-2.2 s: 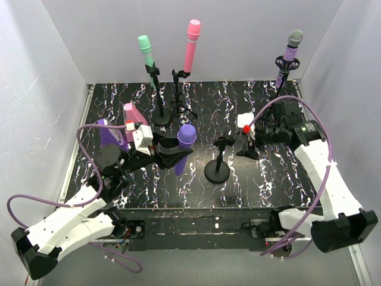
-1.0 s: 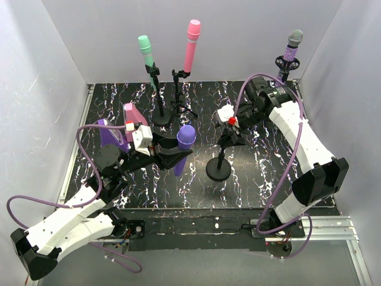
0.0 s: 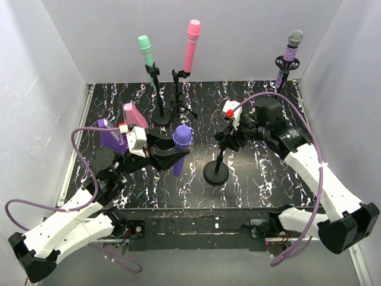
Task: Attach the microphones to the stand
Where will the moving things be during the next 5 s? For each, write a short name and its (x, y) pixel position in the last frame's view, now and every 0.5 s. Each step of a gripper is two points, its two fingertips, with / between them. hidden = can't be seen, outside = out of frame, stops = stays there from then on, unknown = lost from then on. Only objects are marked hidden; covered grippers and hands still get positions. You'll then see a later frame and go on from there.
purple microphone: (181, 150) (181, 150) (181, 150) (192, 143) (201, 137) (210, 132) (215, 128) (216, 128) (217, 127) (219, 128) (221, 128)
robot's left gripper: (186, 141)/(190, 149) (187, 141)/(190, 149) (186, 141)/(189, 149) (196, 134)/(199, 142) (209, 123)/(213, 130) (219, 121)/(222, 128) (221, 120)/(224, 127) (221, 120)/(225, 127) (223, 120)/(226, 127) (224, 121)/(227, 128) (227, 122)/(229, 129)
robot's right gripper: (219, 143)/(223, 132) (223, 155)/(226, 135) (225, 157)/(223, 138) (223, 153)/(222, 141) (223, 151)/(222, 143) stops

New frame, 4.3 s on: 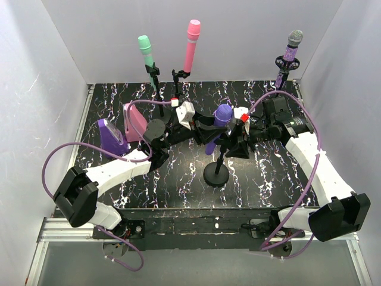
purple microphone: (218, 128) (220, 128) (222, 128) (223, 130) (224, 132) (225, 133) (226, 136) (226, 137) (227, 136) (226, 138) (227, 140)
black round-base microphone stand: (219, 161) (220, 163) (221, 164) (221, 164) (222, 165) (222, 166) (222, 167) (223, 168) stops
robot's left gripper: (224, 121)/(227, 128) (225, 123)/(228, 130) (228, 122)/(230, 129) (230, 126)/(232, 134) (230, 127)/(232, 135) (232, 128)/(234, 136) (233, 128)/(235, 136) (234, 131)/(235, 139) (234, 130)/(235, 138) (229, 117)/(236, 139) (190, 126)/(202, 149)
robot's right gripper: (225, 155)/(224, 143) (224, 152)/(224, 144) (226, 152)/(225, 142) (230, 161)/(230, 144) (229, 156)/(228, 146) (229, 156)/(229, 147) (229, 160)/(229, 146) (229, 155)/(229, 148) (230, 159)/(231, 140) (232, 160)/(234, 140) (235, 166)/(236, 144)

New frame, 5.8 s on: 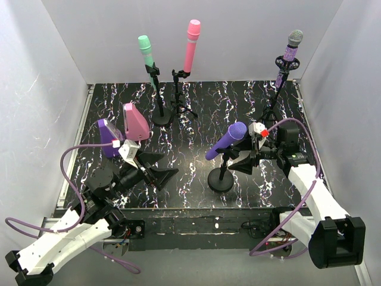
purple microphone: (227, 140) (226, 140) (226, 139) (230, 136) (245, 125) (276, 104) (303, 102) (311, 104) stops
black round-base microphone stand: (223, 170) (223, 170) (223, 169) (224, 167) (234, 158) (266, 139) (287, 135) (291, 136) stops
robot's left gripper: (165, 154)/(178, 168) (168, 155)/(182, 167) (167, 154)/(180, 166) (167, 154)/(180, 166) (165, 155)/(178, 167) (162, 156)/(176, 168) (162, 156)/(176, 168) (160, 157)/(174, 170) (157, 158)/(172, 170) (162, 151)/(180, 161) (158, 142)/(178, 150)
robot's right gripper: (228, 166)/(228, 149) (224, 162)/(224, 152) (223, 164)/(223, 154) (223, 160)/(223, 156) (236, 148)/(237, 144) (271, 123)/(274, 120) (290, 124)/(293, 122) (290, 132)/(302, 125) (294, 149)/(308, 144) (278, 168)/(292, 159) (243, 176)/(249, 163)

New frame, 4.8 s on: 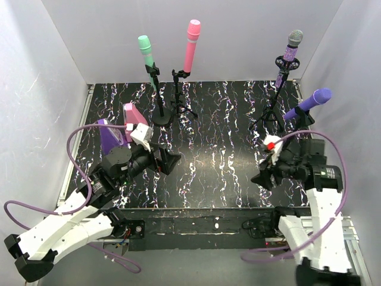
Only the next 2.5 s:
robot's left gripper: (161, 145)/(181, 154) (143, 120)/(165, 121) (124, 106)/(142, 102) (123, 107)/(142, 106) (124, 110)/(143, 108) (123, 111)/(142, 110)
robot's right gripper: (250, 179)/(258, 166) (236, 150)/(245, 138) (241, 115)/(260, 106) (244, 115)/(264, 105) (243, 118)/(261, 109) (242, 119)/(261, 109)

